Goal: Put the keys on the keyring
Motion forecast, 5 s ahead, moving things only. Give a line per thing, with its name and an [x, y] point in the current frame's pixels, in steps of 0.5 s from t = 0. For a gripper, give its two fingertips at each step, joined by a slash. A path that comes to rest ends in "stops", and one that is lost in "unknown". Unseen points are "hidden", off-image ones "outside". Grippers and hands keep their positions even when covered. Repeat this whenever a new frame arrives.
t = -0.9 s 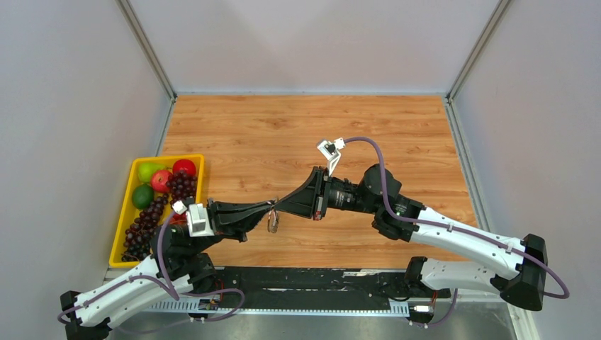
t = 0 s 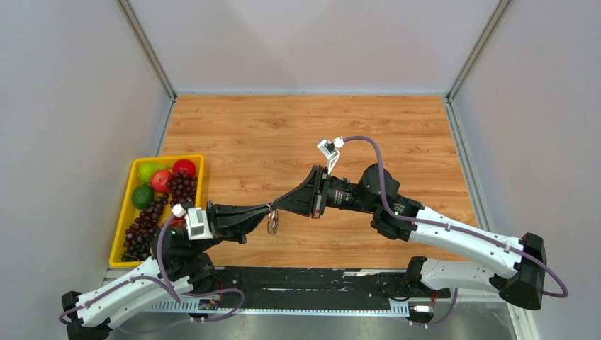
metal keyring with keys: [273, 220] [274, 219] [275, 219] [274, 220] [275, 223] [281, 222] [282, 206] [278, 199] [275, 193] [278, 188] [286, 191]
robot's left gripper: [273, 206]/[273, 206] [274, 204]/[274, 204] [276, 204]/[276, 204] [276, 197]/[281, 209] [278, 195]/[284, 213] [285, 206]/[285, 206] [282, 197]/[282, 197] [277, 191]/[277, 191] [274, 186]/[274, 186] [279, 181]/[279, 181] [281, 187]/[281, 187]
robot's right gripper: [273, 202]/[273, 202] [274, 201]/[274, 201] [273, 201]/[273, 201] [272, 202]/[272, 202] [272, 202]/[272, 202] [272, 199]/[272, 199] [275, 204]/[275, 204] [281, 213]/[281, 213] [313, 212]/[316, 207] [323, 215]/[330, 211] [324, 221]/[332, 218]

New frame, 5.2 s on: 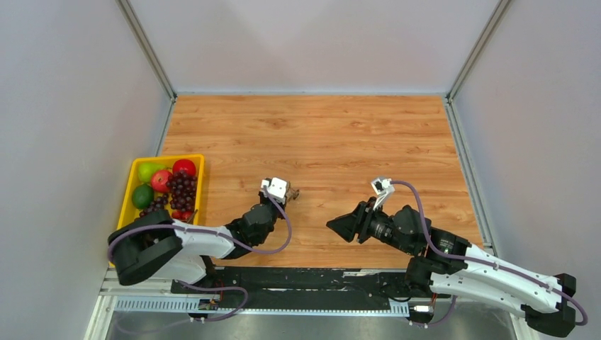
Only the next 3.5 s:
robot's left gripper: [285, 189]/[285, 189] [305, 176]/[310, 179] [317, 166]/[331, 173] [315, 152]/[337, 166] [288, 150]/[315, 163] [263, 168]/[289, 183] [248, 176]/[272, 193] [251, 179]/[274, 197]
robot's right gripper: [327, 224]/[335, 220] [328, 225]/[336, 221] [331, 224]/[340, 220] [332, 222]/[350, 216] [337, 202]/[362, 200] [325, 186]/[355, 180] [322, 175]/[353, 169] [325, 173]/[357, 167]

